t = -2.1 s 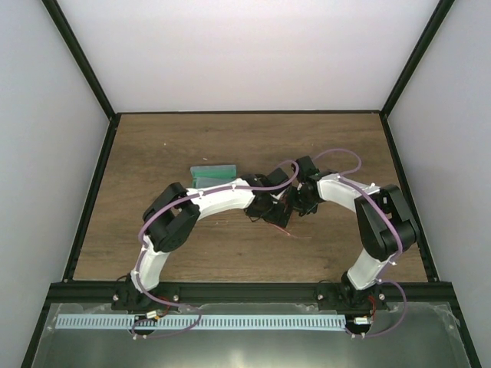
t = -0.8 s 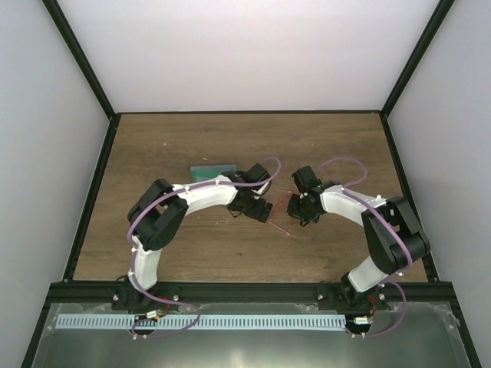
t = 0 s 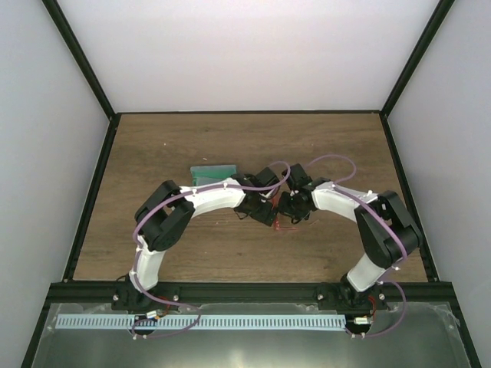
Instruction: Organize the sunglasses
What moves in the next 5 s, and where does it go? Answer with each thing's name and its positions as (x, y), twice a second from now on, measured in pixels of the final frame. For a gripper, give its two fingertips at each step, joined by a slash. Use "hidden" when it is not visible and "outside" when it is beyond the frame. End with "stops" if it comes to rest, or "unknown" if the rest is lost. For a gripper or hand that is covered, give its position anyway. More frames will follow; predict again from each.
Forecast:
left gripper: (276, 210)/(270, 225) (271, 210)/(264, 227) (269, 208)/(263, 225) (268, 205)/(262, 222) (276, 200)/(270, 216) (282, 195)/(276, 212) (280, 197)/(274, 213) (268, 190)/(264, 207) (258, 190)/(254, 208) (255, 193)/(250, 211) (254, 194)/(250, 211)
right gripper: (282, 194)/(278, 210) (294, 206)/(307, 222) (295, 209)/(305, 226) (295, 212)/(302, 229) (287, 209)/(295, 225) (280, 207)/(290, 222) (279, 204)/(291, 219) (272, 203)/(288, 219) (269, 205)/(287, 220) (270, 208)/(286, 221) (275, 209)/(289, 219)

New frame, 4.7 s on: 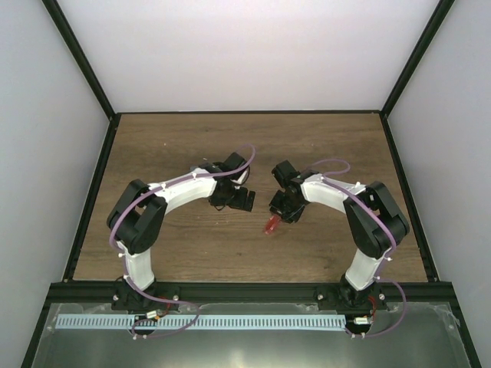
red sunglasses: (276, 218) (284, 216) (298, 210) (306, 215) (308, 216) (308, 215) (308, 215) (308, 215) (309, 215) (310, 214) (319, 209)
right gripper: (272, 209)/(285, 221) (278, 209)/(292, 218) (291, 205)/(305, 209) (299, 213)/(311, 213) (301, 214)/(313, 216) (300, 213)/(312, 219) (303, 206)/(306, 221) (309, 199)/(305, 217) (311, 202)/(307, 219) (311, 203)/(307, 220) (311, 207)/(321, 217)

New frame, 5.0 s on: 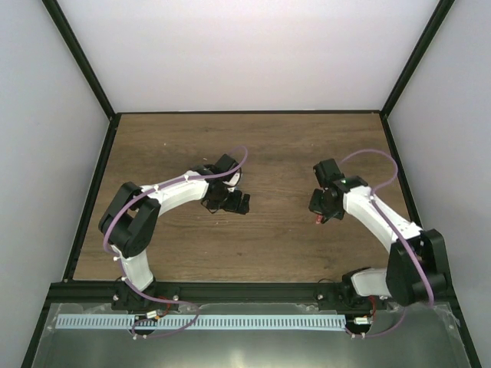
red sunglasses: (321, 208) (331, 217) (325, 221) (325, 221) (325, 221) (324, 220) (314, 211) (308, 210) (305, 209) (305, 208) (305, 212)
left gripper: (249, 196)/(246, 213) (249, 196)/(246, 213) (249, 196)/(246, 213) (249, 196)/(246, 213) (249, 196)/(246, 213) (248, 196)/(245, 213) (247, 194)/(245, 212) (240, 178)/(239, 196) (204, 150)/(206, 168) (192, 138)/(196, 155) (196, 153)/(199, 170)
right gripper: (311, 208)/(323, 216) (323, 220)/(334, 218) (315, 219)/(325, 217) (312, 210)/(330, 214) (312, 207)/(334, 210) (312, 210)/(329, 213) (309, 200)/(323, 202) (305, 198)/(317, 201) (303, 196)/(314, 200) (303, 195)/(314, 199) (303, 199)/(314, 203)

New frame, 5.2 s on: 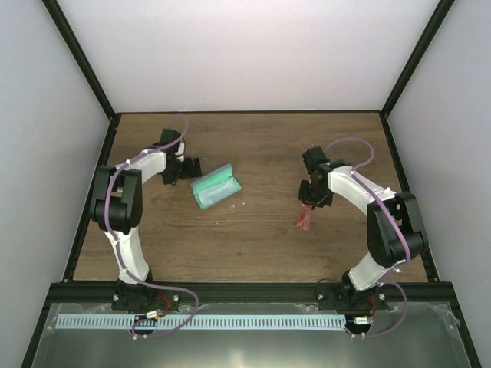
red sunglasses: (305, 214) (298, 214) (268, 201) (241, 192) (232, 196) stops
teal glasses case: (216, 186) (219, 189) (223, 191) (226, 192) stops
left gripper: (198, 159)/(200, 176) (203, 168)/(206, 185) (207, 173)/(209, 190) (210, 178)/(212, 195) (211, 181)/(213, 197) (213, 182)/(214, 199) (213, 182)/(214, 199) (213, 182)/(214, 199) (209, 182)/(211, 200) (200, 176)/(204, 194) (192, 171)/(198, 189)
right gripper: (303, 201)/(314, 205) (295, 201)/(306, 205) (265, 187)/(276, 191) (238, 177)/(248, 181) (229, 181)/(239, 185) (226, 182)/(236, 185) (226, 182)/(237, 185) (225, 182)/(239, 185) (227, 169)/(232, 181) (229, 183)/(229, 198) (229, 193)/(230, 208)

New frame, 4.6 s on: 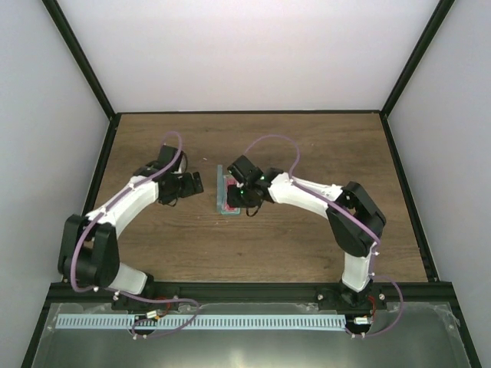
left gripper: (197, 173)/(202, 192) (190, 169)/(196, 187) (183, 166)/(191, 183) (188, 167)/(195, 185) (192, 175)/(198, 194) (193, 178)/(199, 196) (198, 174)/(203, 192) (210, 169)/(213, 187) (218, 170)/(221, 189) (230, 173)/(231, 191) (234, 176)/(234, 194)
right gripper: (229, 190)/(229, 205) (229, 194)/(231, 210) (229, 198)/(232, 214) (227, 198)/(231, 214) (226, 193)/(228, 209) (229, 186)/(230, 203) (240, 176)/(240, 193) (252, 170)/(250, 187) (248, 176)/(245, 193) stops

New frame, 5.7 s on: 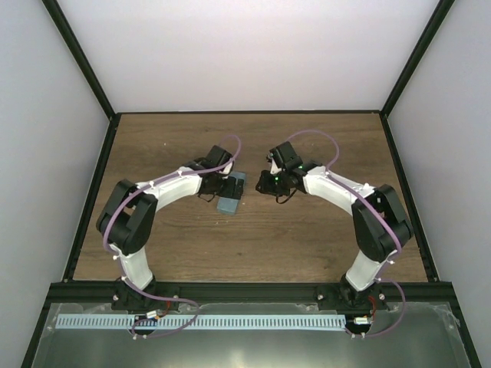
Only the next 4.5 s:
teal glasses case: (231, 192) (230, 192) (224, 190) (205, 197) (195, 206) stops
left gripper: (242, 181)/(239, 199) (241, 188)/(237, 205) (235, 186)/(232, 204) (216, 193)/(215, 212) (206, 201)/(205, 220) (207, 203)/(206, 222) (200, 196)/(201, 214) (179, 175)/(185, 193) (159, 172)/(170, 190) (158, 175)/(166, 193)
right gripper: (262, 174)/(257, 190) (265, 177)/(260, 193) (265, 181)/(259, 197) (263, 183)/(257, 198) (262, 184)/(254, 199) (262, 184)/(254, 199) (268, 181)/(261, 197) (287, 173)/(283, 190) (319, 173)/(314, 191) (324, 168)/(320, 188)

